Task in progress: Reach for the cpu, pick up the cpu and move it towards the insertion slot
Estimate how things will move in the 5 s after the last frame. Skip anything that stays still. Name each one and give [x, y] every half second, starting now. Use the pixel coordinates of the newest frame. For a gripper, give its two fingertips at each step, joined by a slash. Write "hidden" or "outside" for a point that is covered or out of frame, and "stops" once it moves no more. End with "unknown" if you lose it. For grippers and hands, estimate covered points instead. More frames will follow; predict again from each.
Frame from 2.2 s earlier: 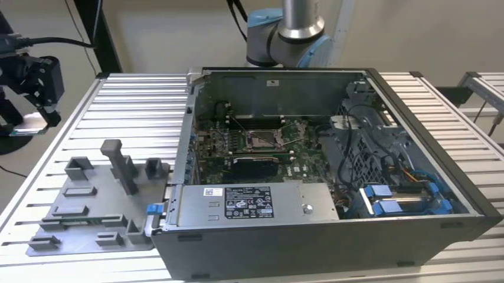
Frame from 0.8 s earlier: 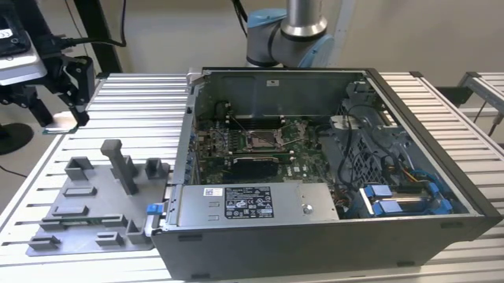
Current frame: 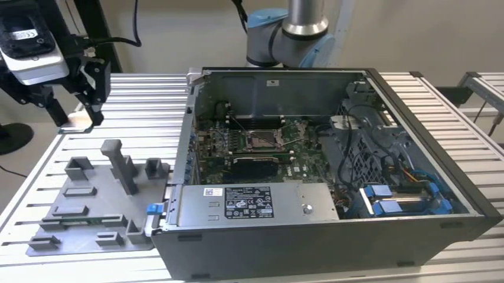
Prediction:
square silver CPU chip: [76, 122] [87, 122] [97, 121] [107, 121] [118, 121] [125, 121] [130, 120] [131, 120] [132, 120] [135, 120] [139, 120]
black two-finger gripper: [62, 123]/[97, 123] [73, 123]/[107, 123] [83, 123]/[116, 123] [94, 123]/[126, 123] [104, 123]/[136, 123] [111, 123]/[143, 123] [117, 123]/[148, 123] [118, 123]/[149, 123] [119, 123]/[150, 123] [122, 123]/[153, 123] [126, 123]/[157, 123]

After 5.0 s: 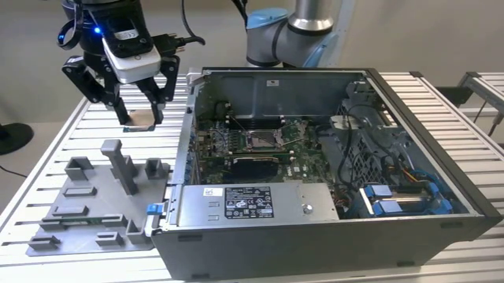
square silver CPU chip: [139, 120] [146, 120] [155, 119] [163, 119] [175, 119] [181, 119] [190, 118] [202, 118] [214, 118] [226, 118] [239, 118]
black two-finger gripper: [126, 123]/[157, 123] [132, 123]/[164, 122] [141, 123]/[173, 122] [148, 122]/[181, 122] [160, 122]/[192, 122] [166, 122]/[198, 121] [175, 122]/[207, 121] [186, 121]/[219, 121] [197, 121]/[230, 121] [210, 121]/[243, 120] [223, 121]/[256, 120]

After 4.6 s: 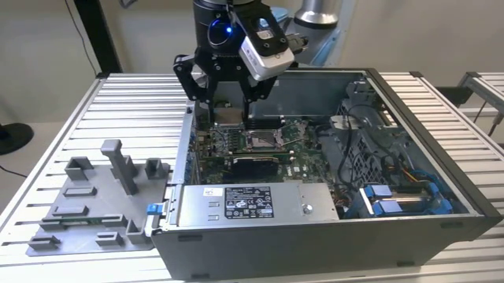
square silver CPU chip: [228, 118] [242, 117] [255, 117] [265, 117] [276, 117] [287, 116] [289, 116] [289, 115] [289, 113] [286, 107] [284, 101]
black two-finger gripper: [213, 121]/[245, 120] [226, 121]/[259, 120] [238, 120]/[271, 120] [249, 120]/[282, 120] [260, 120]/[293, 119] [271, 119]/[303, 119] [273, 119]/[305, 119] [274, 118]/[305, 118] [273, 116]/[304, 115] [271, 111]/[301, 110] [269, 105]/[298, 104]

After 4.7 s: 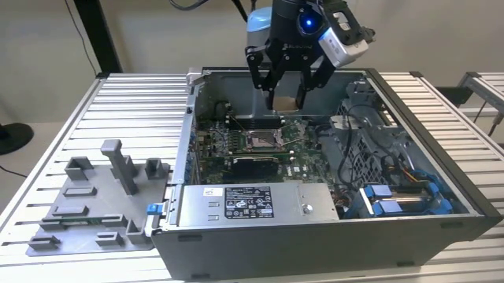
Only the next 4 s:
square silver CPU chip: [285, 105] [283, 98] [280, 92] [278, 87] [276, 83] [274, 79] [272, 76] stops
black two-finger gripper: [270, 108]/[300, 108] [268, 102]/[297, 101] [266, 96]/[294, 95] [265, 90]/[291, 90] [263, 86]/[289, 85] [262, 81]/[286, 81] [260, 78]/[285, 78] stops

